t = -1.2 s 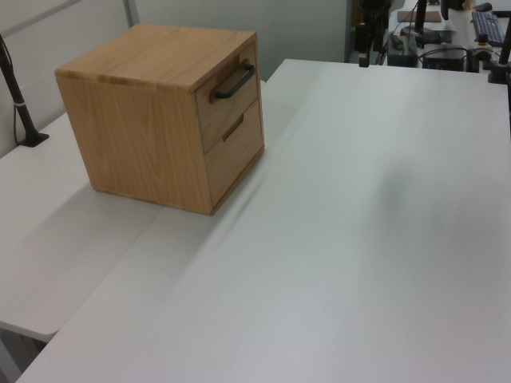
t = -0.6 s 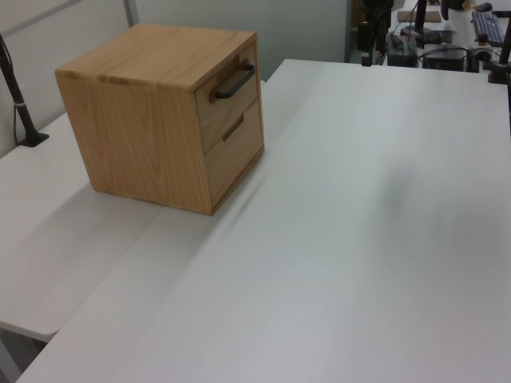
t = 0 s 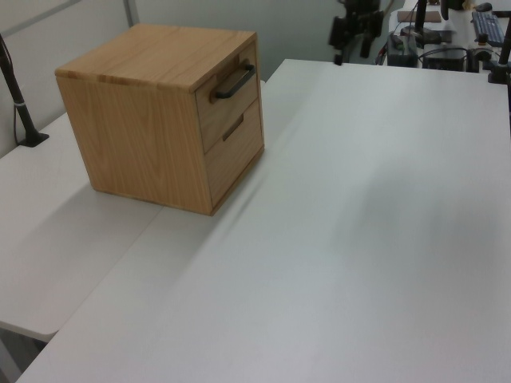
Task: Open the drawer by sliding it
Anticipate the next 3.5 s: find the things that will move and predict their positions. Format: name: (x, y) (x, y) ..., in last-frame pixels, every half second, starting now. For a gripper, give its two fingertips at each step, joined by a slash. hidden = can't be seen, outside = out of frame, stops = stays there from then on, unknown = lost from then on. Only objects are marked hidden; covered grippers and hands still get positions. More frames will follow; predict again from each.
wooden drawer with black handle: (196, 92) (196, 92) (196, 92) (196, 92) (196, 92) (206, 93) (237, 98) (274, 103)
gripper: (363, 59)/(339, 66) (312, 76)/(279, 62) (277, 86)/(256, 72) (260, 88)/(242, 73) (252, 83)/(243, 74) (251, 80)/(246, 76) (294, 82)/(288, 79) (344, 86)/(338, 84)

